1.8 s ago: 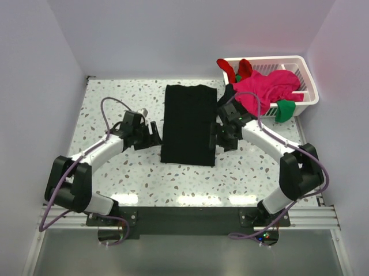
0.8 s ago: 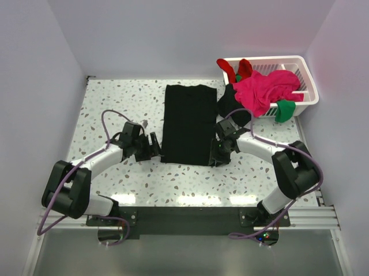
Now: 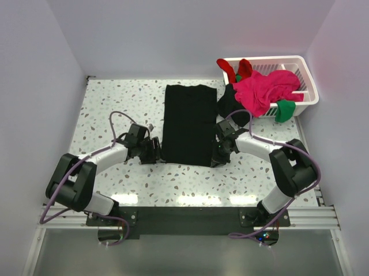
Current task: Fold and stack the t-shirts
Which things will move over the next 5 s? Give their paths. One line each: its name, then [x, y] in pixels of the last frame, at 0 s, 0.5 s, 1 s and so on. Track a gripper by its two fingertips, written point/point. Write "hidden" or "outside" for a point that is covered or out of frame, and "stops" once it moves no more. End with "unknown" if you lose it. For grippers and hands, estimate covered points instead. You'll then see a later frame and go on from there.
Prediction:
black t-shirt: [190, 125] [189, 125] [189, 127] [189, 136] [189, 139] [189, 140] [192, 138] [193, 135] [193, 132] stops
robot's left gripper: [156, 162]/[165, 160] [162, 162]/[163, 161] [161, 162]/[161, 162] [157, 167]/[157, 167] [154, 166]/[154, 166] [160, 154]/[160, 154] [167, 138]/[167, 138] [169, 126]/[169, 126] [166, 121]/[166, 121] [164, 118]/[164, 118] [156, 111]/[167, 107]
robot's right gripper: [211, 166]/[213, 166] [211, 166]/[212, 166] [212, 166]/[212, 167] [213, 174]/[213, 174] [217, 172]/[218, 172] [219, 156]/[220, 156] [218, 134]/[218, 134] [216, 118]/[216, 118] [213, 109]/[214, 109] [211, 105]/[211, 105] [201, 98]/[215, 100]

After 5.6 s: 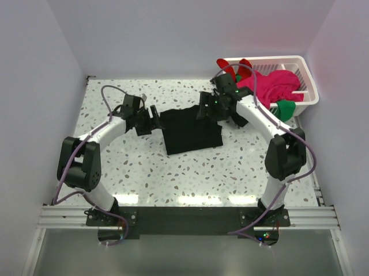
black t-shirt: [191, 130] [191, 130] [191, 130] [191, 130] [186, 128] [163, 124] [135, 120] [111, 118] [96, 116] stops
robot's left gripper: [152, 132]/[164, 127] [158, 140]/[169, 135] [161, 142]/[171, 137] [164, 136]/[172, 132] [169, 133]/[169, 133] [158, 130]/[158, 130] [106, 121]/[106, 121] [70, 104]/[86, 100] [76, 110]/[93, 105] [119, 120]/[137, 119] [133, 138]/[151, 137]
robot's right gripper: [197, 118]/[211, 120] [190, 136]/[201, 137] [192, 142]/[201, 143] [192, 142]/[201, 143] [191, 142]/[202, 143] [192, 141]/[205, 141] [195, 140]/[208, 140] [195, 140]/[209, 140] [197, 140]/[210, 140] [202, 144]/[217, 144] [208, 145]/[223, 145]

